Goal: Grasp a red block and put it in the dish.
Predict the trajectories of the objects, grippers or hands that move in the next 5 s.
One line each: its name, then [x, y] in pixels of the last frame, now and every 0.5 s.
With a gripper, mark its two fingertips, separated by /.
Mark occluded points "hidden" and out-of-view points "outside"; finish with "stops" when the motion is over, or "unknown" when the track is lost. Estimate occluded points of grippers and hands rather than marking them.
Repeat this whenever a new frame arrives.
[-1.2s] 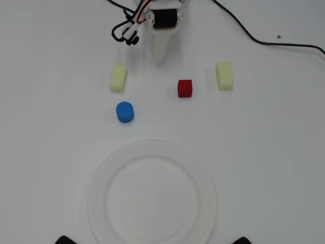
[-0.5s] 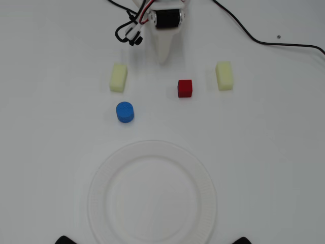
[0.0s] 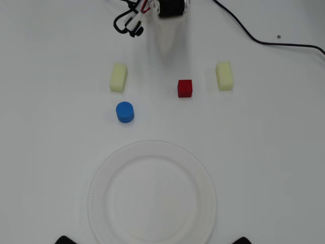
red block: [185, 88] [185, 88] [185, 88] [184, 88] [181, 84] [175, 81] [158, 106] [141, 148] [139, 161] [139, 167] [139, 167]
white plate: [152, 200] [152, 200] [152, 200] [152, 200] [152, 200] [152, 200] [152, 200] [152, 200] [156, 196] [159, 193] [159, 193]
white robot gripper: [165, 54]/[165, 52] [191, 95]/[185, 71] [191, 107]/[186, 79] [195, 107]/[188, 82] [187, 94]/[184, 85] [182, 92]/[179, 83] [165, 117]/[163, 107] [145, 161]/[145, 149] [141, 168]/[141, 140] [141, 150]/[142, 110] [151, 79]/[149, 54]

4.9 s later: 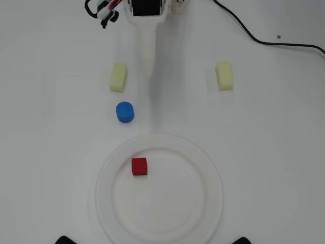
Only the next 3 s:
white robot gripper: [148, 79]/[147, 53] [165, 78]/[157, 59] [161, 69]/[157, 59] [157, 62]/[157, 60] [154, 63]/[155, 60] stops

